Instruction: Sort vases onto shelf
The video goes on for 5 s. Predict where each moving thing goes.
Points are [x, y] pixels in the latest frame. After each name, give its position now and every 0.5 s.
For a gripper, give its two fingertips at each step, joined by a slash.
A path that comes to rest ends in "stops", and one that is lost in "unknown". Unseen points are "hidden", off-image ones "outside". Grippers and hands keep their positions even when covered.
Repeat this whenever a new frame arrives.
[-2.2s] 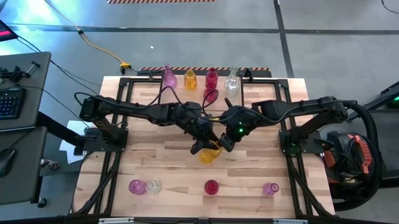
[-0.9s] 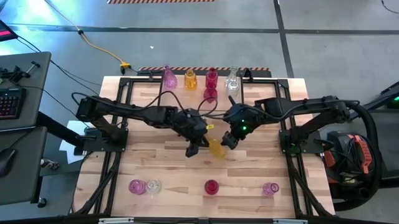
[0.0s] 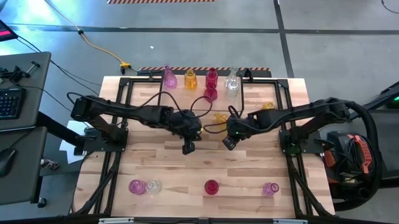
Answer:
amber square glass vase: [218, 122] [219, 123] [215, 127] [211, 131] [215, 133] [219, 134] [218, 135] [216, 137] stops
robot's left gripper: [201, 139]/[201, 139] [197, 135]/[197, 135] [196, 137]/[196, 137] [192, 138]/[192, 138] [194, 138]/[194, 138] [194, 137]/[194, 137] [195, 134]/[195, 134] [195, 130]/[195, 130] [198, 132]/[198, 132] [203, 138]/[203, 138] [203, 138]/[203, 138]
robot's right gripper: [228, 138]/[231, 135] [227, 131]/[230, 128] [220, 131]/[223, 129] [218, 135]/[222, 133] [211, 139]/[215, 137] [213, 140]/[217, 138] [221, 140]/[225, 139] [210, 142]/[213, 141] [213, 132]/[217, 131] [220, 126]/[224, 125] [217, 124]/[221, 123]

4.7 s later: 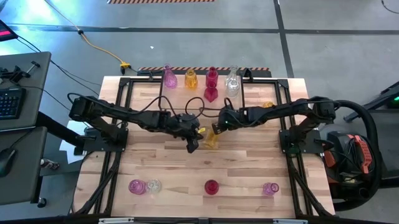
amber square glass vase: [212, 138] [214, 138] [214, 143] stops
robot's left gripper: [203, 138]/[203, 138] [203, 138]/[203, 138] [203, 138]/[203, 138] [202, 145]/[202, 145] [208, 149]/[208, 149] [208, 149]/[208, 149] [208, 150]/[208, 150] [205, 153]/[205, 153] [205, 151]/[205, 151] [205, 151]/[205, 151] [202, 157]/[202, 157]
robot's right gripper: [218, 125]/[222, 123] [217, 126]/[220, 125] [218, 133]/[222, 131] [220, 135]/[224, 133] [223, 136]/[227, 134] [221, 135]/[225, 133] [220, 135]/[224, 133] [236, 131]/[239, 128] [237, 128]/[238, 127] [229, 134]/[231, 133] [222, 134]/[224, 133]

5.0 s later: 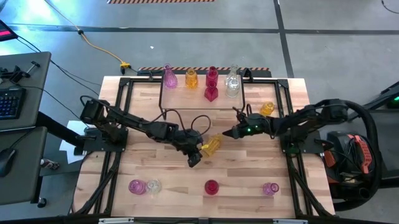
amber square glass vase: [212, 146] [212, 146] [212, 146] [212, 147] [211, 149] [211, 150] [211, 150] [210, 149] [212, 145] [215, 140] [216, 135]
robot's left gripper: [202, 157]/[202, 157] [201, 158]/[201, 158] [204, 161]/[204, 161] [203, 159]/[203, 159] [203, 156]/[203, 156] [203, 156]/[203, 156] [203, 157]/[203, 157] [203, 157]/[203, 157] [201, 152]/[201, 152] [200, 149]/[200, 149] [196, 134]/[196, 134]
robot's right gripper: [222, 134]/[224, 133] [222, 135]/[224, 134] [221, 134]/[222, 133] [219, 136]/[221, 136] [220, 143]/[222, 142] [221, 144]/[222, 144] [221, 144]/[221, 144] [222, 143]/[222, 143] [223, 139]/[223, 139] [227, 136]/[227, 136] [229, 125]/[229, 124]

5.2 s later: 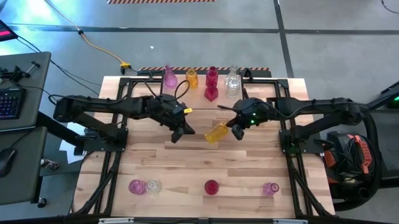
amber square glass vase: [217, 133] [205, 132] [195, 121] [192, 110] [192, 101] [191, 94] [189, 94] [189, 93] [190, 92] [192, 93] [193, 91]
robot's left gripper: [195, 133]/[195, 133] [189, 128]/[189, 128] [185, 123]/[185, 123] [182, 123]/[182, 123] [181, 121]/[181, 121] [162, 110]/[162, 110] [155, 117]/[155, 117] [157, 120]/[157, 120] [159, 123]/[159, 124] stops
robot's right gripper: [227, 125]/[227, 125] [214, 125]/[214, 125] [200, 113]/[200, 113] [197, 106]/[197, 106] [196, 97]/[196, 97] [195, 92]/[195, 92] [194, 91]/[194, 91] [195, 88]/[195, 88] [196, 89]/[196, 88] [196, 92]/[196, 92] [199, 87]/[199, 87]

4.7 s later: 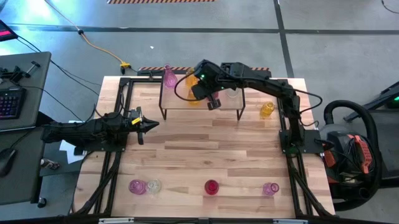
robot's right gripper: [199, 90]/[199, 90] [197, 87]/[197, 87] [196, 86]/[196, 86] [195, 86]/[195, 86] [194, 86]/[194, 84] [193, 85]/[193, 83] [192, 84]/[192, 82] [192, 84]/[192, 82] [192, 84]/[192, 81] [193, 83]/[192, 79] [203, 86]/[202, 81]

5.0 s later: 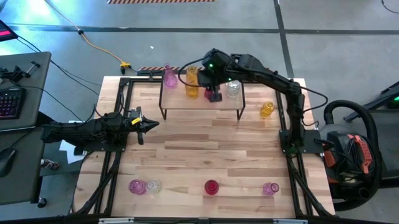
robot's left gripper: [159, 124]/[159, 124] [159, 124]/[159, 124] [159, 119]/[159, 119] [159, 119]/[159, 119] [159, 119]/[159, 119] [159, 119]/[159, 119] [159, 119]/[159, 119] [159, 119]/[159, 119] [159, 119]/[159, 119] [158, 118]/[158, 118] [149, 117]/[149, 117]
robot's right gripper: [203, 86]/[202, 81] [210, 106]/[211, 101] [215, 108]/[216, 103] [229, 108]/[229, 103] [239, 122]/[239, 118] [249, 127]/[249, 123] stops

